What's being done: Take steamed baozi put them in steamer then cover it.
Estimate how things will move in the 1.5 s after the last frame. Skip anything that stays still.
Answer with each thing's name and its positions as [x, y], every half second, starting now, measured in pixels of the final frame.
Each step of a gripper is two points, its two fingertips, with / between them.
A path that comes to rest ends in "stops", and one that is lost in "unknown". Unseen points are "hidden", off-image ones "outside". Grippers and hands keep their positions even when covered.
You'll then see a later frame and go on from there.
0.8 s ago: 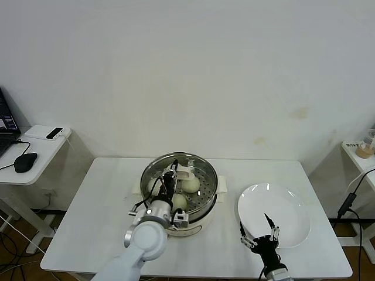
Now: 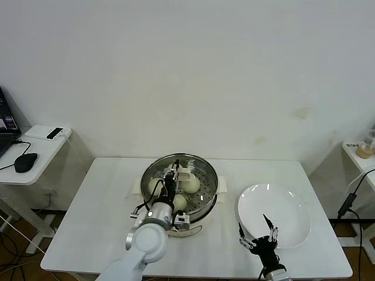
robot's left gripper: [178, 161]/[178, 165] [172, 159]/[175, 173] [159, 167]/[173, 185] [101, 196]/[129, 202]

